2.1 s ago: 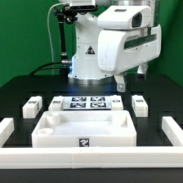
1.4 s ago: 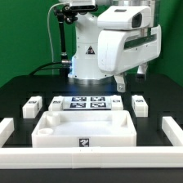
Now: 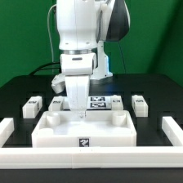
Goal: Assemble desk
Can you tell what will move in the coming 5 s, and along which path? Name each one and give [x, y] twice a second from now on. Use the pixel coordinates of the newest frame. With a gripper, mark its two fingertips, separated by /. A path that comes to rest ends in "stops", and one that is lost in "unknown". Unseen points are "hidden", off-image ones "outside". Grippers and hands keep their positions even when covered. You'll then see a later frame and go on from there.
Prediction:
white square tabletop: [84, 130] [85, 130] [85, 130] [119, 135] [126, 136] stops
gripper: [81, 118]/[82, 112] [81, 116]/[81, 115] [82, 116]/[82, 115] [106, 122]/[106, 121] [113, 122]/[113, 121] [113, 127]/[112, 117] [113, 128]/[111, 116] [115, 115]/[120, 105] [122, 103]/[138, 96] [137, 101]/[163, 98] [133, 100]/[159, 97]

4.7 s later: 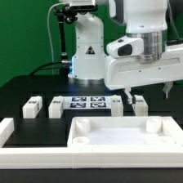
white table leg with tags: [140, 106] [140, 106] [140, 106] [140, 106] [140, 106] [140, 106] [141, 101] [140, 86] [143, 77] [149, 75] [154, 80]
gripper: [136, 103]/[161, 99] [136, 102]/[162, 99] [128, 101]/[153, 99] [130, 107]/[155, 106] [131, 107]/[155, 105] [137, 107]/[150, 106] [138, 107]/[149, 106] [134, 73]/[146, 71] [139, 77]/[152, 74] [140, 65]/[153, 62] [154, 60]/[168, 58]

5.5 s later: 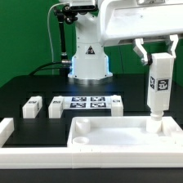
white table leg with tags: [160, 85] [165, 93] [168, 106] [169, 112] [168, 113] [168, 114] [167, 114] stops
gripper: [151, 61]/[166, 60] [157, 71]/[172, 69] [159, 84]/[174, 82] [163, 92]/[178, 90] [159, 92]/[173, 91] [152, 94]/[179, 91] [149, 95]/[181, 91] [150, 89]/outside [150, 97]/outside [155, 98]/outside [158, 97]/[176, 95]

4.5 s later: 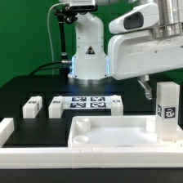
gripper: [155, 98]/outside [158, 97]/[176, 95] [163, 96]/[175, 97] [162, 95]/[180, 98] [152, 100]/outside [149, 105]/[181, 97] [157, 102]/[173, 100] [162, 101]/[176, 102] [168, 100]/[181, 103] [157, 100]/outside [156, 102]/outside

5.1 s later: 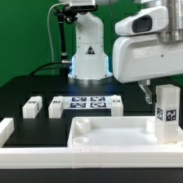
gripper: [155, 102]/outside [161, 101]/[178, 99] [163, 99]/[176, 102] [157, 99]/[181, 102] [149, 101]/outside [154, 102]/outside [160, 101]/[177, 100] [162, 99]/[174, 102] [168, 99]/[174, 103] [173, 100]/[173, 104] [173, 96]/[177, 104]

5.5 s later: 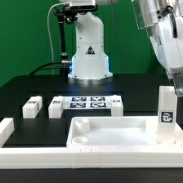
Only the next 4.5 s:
gripper: [176, 88]/[181, 94] [172, 83]/[181, 87] [163, 79]/outside [149, 90]/[178, 88] [149, 94]/[181, 91] [121, 104]/[148, 102] [114, 105]/[140, 102] [105, 100]/[130, 97] [106, 105]/[131, 103] [106, 106]/[130, 105]

